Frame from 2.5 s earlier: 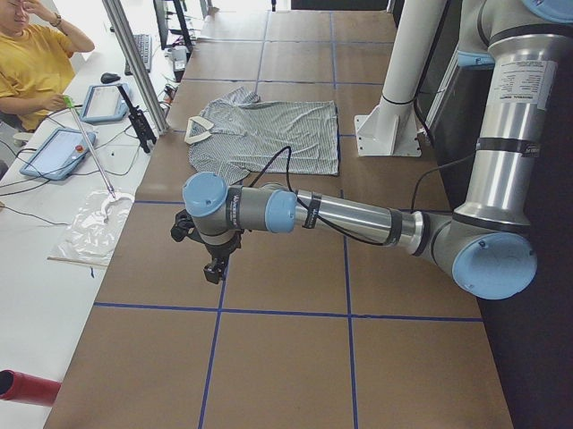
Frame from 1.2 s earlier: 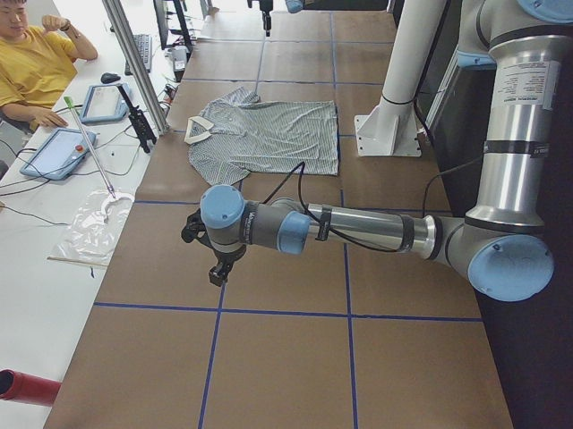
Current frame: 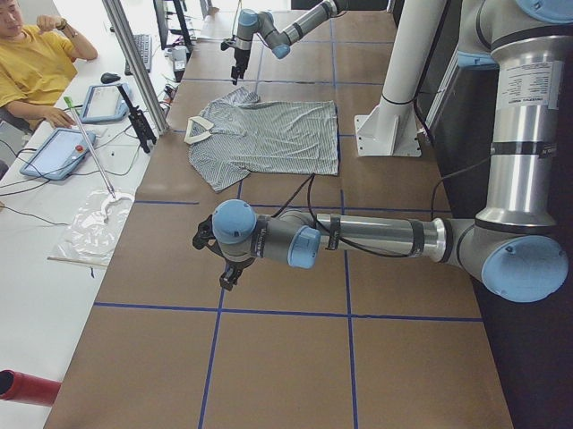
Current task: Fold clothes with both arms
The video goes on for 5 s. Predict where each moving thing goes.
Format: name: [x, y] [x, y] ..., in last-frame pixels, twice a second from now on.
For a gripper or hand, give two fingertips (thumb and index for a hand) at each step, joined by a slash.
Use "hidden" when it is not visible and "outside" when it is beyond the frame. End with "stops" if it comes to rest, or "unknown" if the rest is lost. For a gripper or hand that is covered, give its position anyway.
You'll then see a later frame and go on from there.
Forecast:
hand on the left: [65, 114]/[75, 123] [60, 102]/[66, 107] [56, 92]/[60, 96] [60, 92]/[63, 97] [64, 91]/[67, 98] stops
hand on the right: [42, 30]/[39, 33] [39, 27]/[34, 29] [35, 26]/[30, 25] [30, 24]/[23, 19] [24, 23]/[16, 14] [24, 23]/[15, 13] [29, 26]/[22, 20] [36, 29]/[32, 29] [40, 30]/[37, 34] stops
robot's left gripper: [234, 281]/[251, 254] [233, 280]/[251, 253] [234, 281]/[252, 254] [234, 281]/[252, 254] [234, 280]/[252, 253] [232, 278]/[251, 251] [223, 267]/[242, 241] [216, 236]/[228, 210] [223, 192]/[225, 170] [213, 195]/[214, 177] [214, 198]/[216, 183]
robot's right gripper: [236, 88]/[243, 82] [240, 92]/[246, 86] [241, 94]/[246, 89] [242, 92]/[243, 92] [238, 91]/[238, 91] [228, 105]/[228, 105] [219, 112]/[223, 108] [224, 98]/[232, 93] [238, 82]/[246, 78] [244, 77]/[251, 74] [245, 77]/[252, 73]

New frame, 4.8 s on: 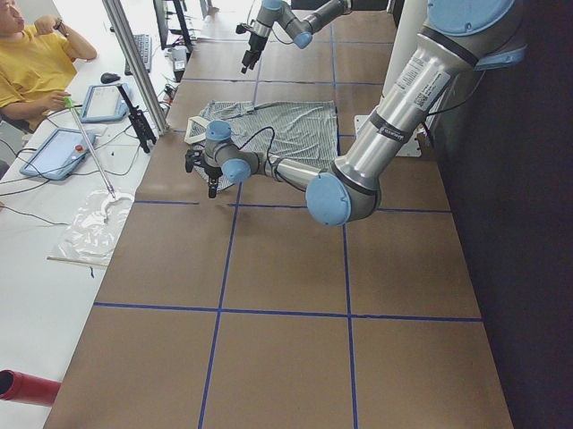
hand on the left: [68, 93]/[71, 100] [68, 93]/[71, 100] [68, 93]/[71, 100] [68, 93]/[71, 100] [68, 93]/[71, 100] [67, 92]/[71, 100] [77, 103]/[82, 111] [90, 116]/[97, 124] [101, 128]/[109, 136] [99, 130]/[108, 137] [90, 110]/[98, 116]
hand on the right: [41, 30]/[38, 34] [37, 28]/[33, 31] [34, 27]/[28, 28] [31, 24]/[25, 24] [31, 22]/[24, 20] [31, 21]/[25, 18] [43, 24]/[39, 24] [59, 28]/[57, 31] [71, 32]/[72, 38] [69, 32]/[70, 38] [66, 33]/[68, 37]
robot's left gripper: [212, 197]/[214, 182] [215, 197]/[216, 185] [214, 189]/[215, 185] [217, 166]/[217, 166] [221, 150]/[221, 150] [218, 147]/[218, 145] [236, 140]/[237, 125] [242, 143]/[242, 127] stops
robot's right gripper: [245, 77]/[252, 73] [245, 77]/[252, 73] [245, 77]/[252, 73] [245, 77]/[252, 73] [245, 78]/[252, 74] [248, 80]/[255, 77] [271, 89]/[278, 86] [312, 107]/[319, 101] [326, 110]/[333, 104] [329, 109]/[337, 103] [331, 109]/[336, 105]

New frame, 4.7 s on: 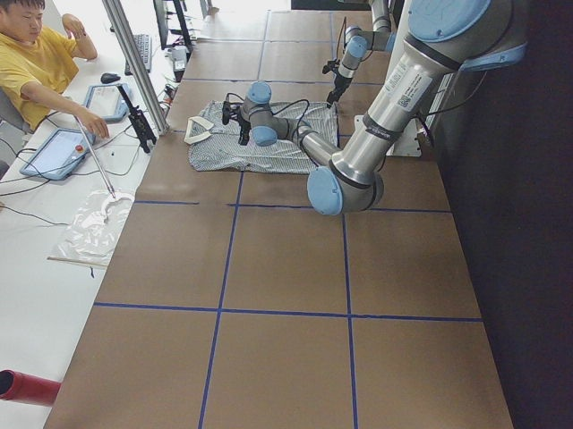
hand on the left: [98, 131]/[107, 138] [86, 100]/[94, 107] [73, 70]/[80, 76] [61, 43]/[68, 48] [57, 41]/[63, 46] [53, 40]/[58, 43] [58, 47]/[65, 51] [67, 56]/[76, 62] [72, 61]/[80, 66] [77, 65]/[85, 71] [79, 67]/[87, 72]
hand on the right: [69, 32]/[70, 38] [65, 33]/[67, 37] [61, 34]/[65, 37] [57, 35]/[62, 37] [54, 33]/[58, 36] [50, 32]/[53, 35] [50, 28]/[53, 33] [52, 24]/[53, 29] [51, 21]/[52, 26] [50, 19]/[51, 23] [50, 18]/[50, 22]
robot's left gripper: [242, 144]/[242, 127] [241, 145]/[242, 129] [243, 145]/[244, 129] [278, 148]/[277, 132] [322, 167]/[318, 152] [339, 175]/[334, 163] [340, 175]/[336, 166] [340, 176]/[337, 166] [340, 176]/[337, 167] [338, 168]/[338, 168] [346, 149]/[346, 149]
robot's right gripper: [330, 110]/[337, 103] [331, 109]/[336, 105] [333, 105]/[334, 105] [335, 100]/[335, 100] [337, 99]/[337, 99] [337, 99]/[337, 99] [337, 99]/[337, 99] [337, 99]/[337, 99] [337, 99]/[337, 99] [337, 99]/[338, 99] [344, 96]/[344, 96]

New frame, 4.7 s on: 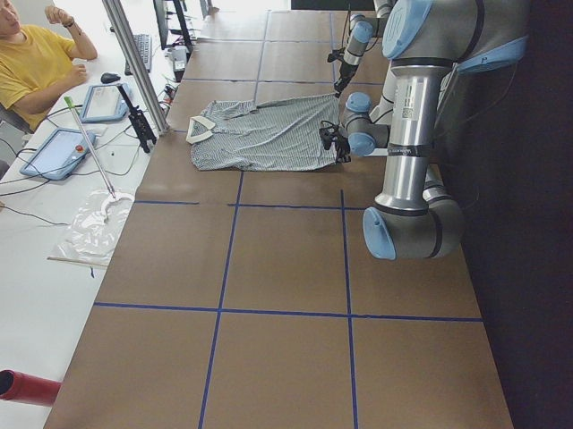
striped polo shirt: [265, 134] [265, 133] [266, 133] [257, 134] [247, 135] stops
robot's left gripper: [338, 163]/[338, 163] [352, 144]/[352, 144] [339, 138]/[338, 138] [276, 142]/[276, 142] [230, 153]/[230, 153] [217, 159]/[217, 159] [215, 163]/[214, 162] [215, 163]/[215, 158] stops
robot's right gripper: [338, 99]/[338, 99] [346, 93]/[346, 93] [330, 84]/[330, 84] [282, 89]/[282, 89] [244, 89]/[245, 89] [233, 96]/[233, 95] [232, 97]/[233, 97] [230, 98]/[235, 95] [256, 101]/[263, 97] [273, 103]/[279, 100] [279, 103]/[285, 99]

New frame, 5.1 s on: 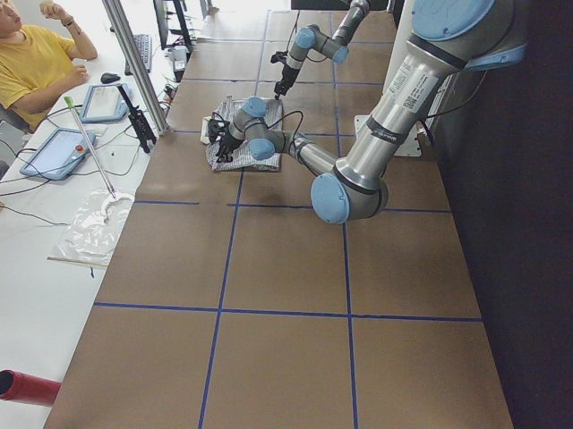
striped polo shirt: [244, 135] [244, 135] [244, 135] [245, 134] [253, 129] [270, 124] [286, 120] [297, 117] stops
robot's left gripper: [219, 163]/[219, 157] [220, 163]/[219, 158] [220, 164]/[219, 158] [219, 164]/[219, 158] [219, 163]/[219, 157] [221, 160]/[221, 154] [253, 147]/[252, 140] [299, 149]/[296, 140] [307, 154]/[305, 146] [304, 157]/[302, 149] [303, 158]/[300, 150]
robot's right gripper: [279, 103]/[286, 99] [279, 106]/[286, 102] [280, 105]/[284, 103] [281, 102]/[281, 102] [298, 91]/[298, 91] [342, 91]/[343, 91] [348, 88]/[354, 82] [318, 73]/[329, 69] [314, 74]/[325, 70] stops

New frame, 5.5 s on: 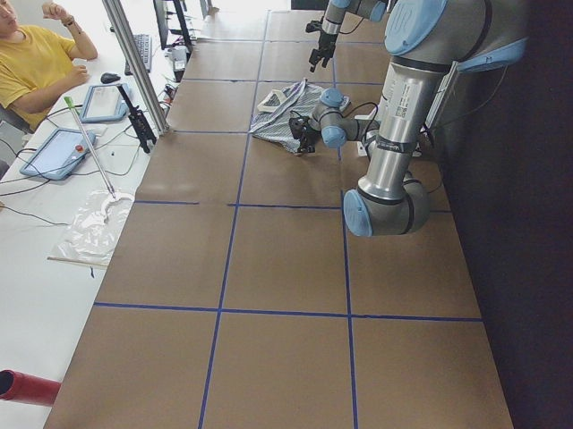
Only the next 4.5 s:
striped polo shirt: [296, 116] [286, 127] [276, 138] [264, 146] [259, 149] stops
robot's left gripper: [300, 153]/[300, 152] [282, 160]/[282, 160] [232, 162]/[232, 161] [201, 162]/[201, 160] [213, 165]/[213, 159] [219, 166]/[219, 160] [220, 167]/[221, 161] [222, 166]/[222, 160] [223, 164]/[223, 158] [224, 162]/[224, 156]
robot's right gripper: [313, 74]/[324, 70] [313, 74]/[324, 70] [313, 75]/[324, 70] [309, 80]/[320, 76] [304, 105]/[312, 98] [308, 125]/[309, 114] [309, 134]/[307, 120] [309, 127]/[306, 114] [303, 112]/[300, 99] [284, 125]/[282, 111]

